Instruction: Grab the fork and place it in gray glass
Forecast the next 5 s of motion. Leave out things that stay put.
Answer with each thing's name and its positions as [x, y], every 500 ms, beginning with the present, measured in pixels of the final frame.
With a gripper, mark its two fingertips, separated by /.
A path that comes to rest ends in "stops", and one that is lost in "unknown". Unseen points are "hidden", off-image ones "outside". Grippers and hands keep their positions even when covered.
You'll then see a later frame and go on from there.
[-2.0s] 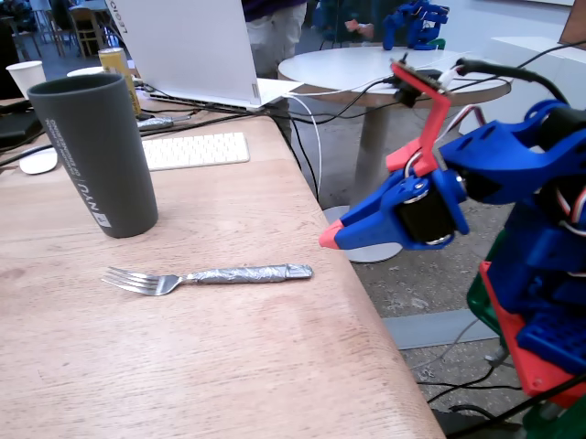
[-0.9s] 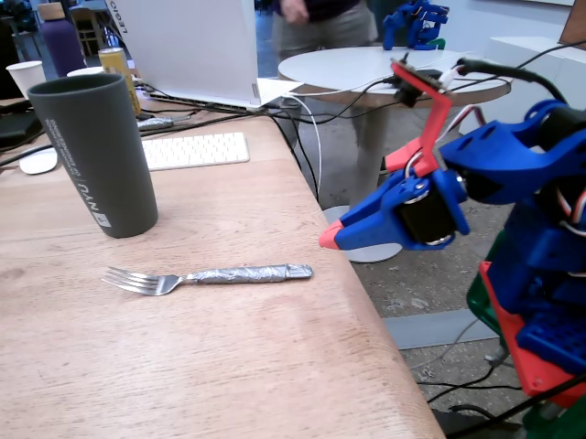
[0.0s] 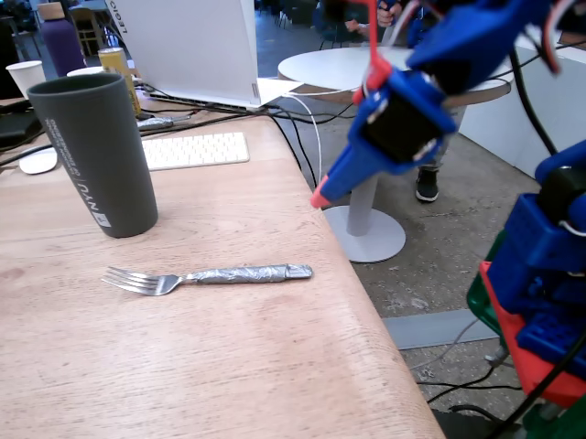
fork with taped handle: [211, 277] [211, 277] [211, 277] [211, 277] [211, 277] [211, 277] [220, 266] [232, 252] [251, 194] [251, 139] [255, 16]
gripper: [318, 203]/[318, 203] [274, 193]/[274, 193] [235, 237]/[235, 237] [216, 253]/[213, 267] [223, 268]/[215, 305] [240, 278]/[233, 315] [244, 278]/[243, 283] [244, 271]/[243, 277] [287, 202]/[286, 207] [291, 164]/[291, 170] [257, 33]/[253, 36]

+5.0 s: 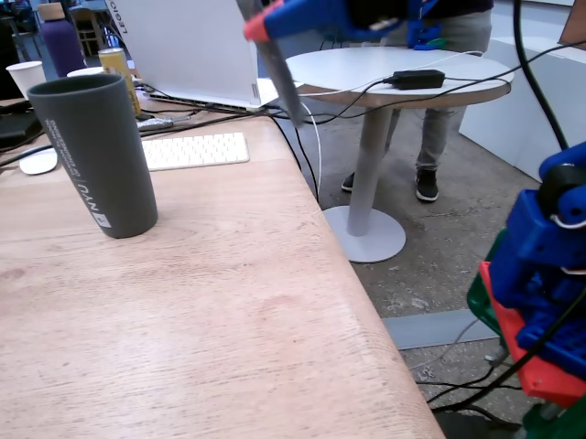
fork with taped handle: [255, 16] [165, 11] hidden [61, 27] [87, 112] [88, 134] stops
gripper: [257, 33]/[253, 36] outside outside [69, 23]/[61, 21] [19, 37]/[5, 34] [49, 38]/[0, 26] [217, 109]/[215, 109] [329, 220]/[329, 220] stops

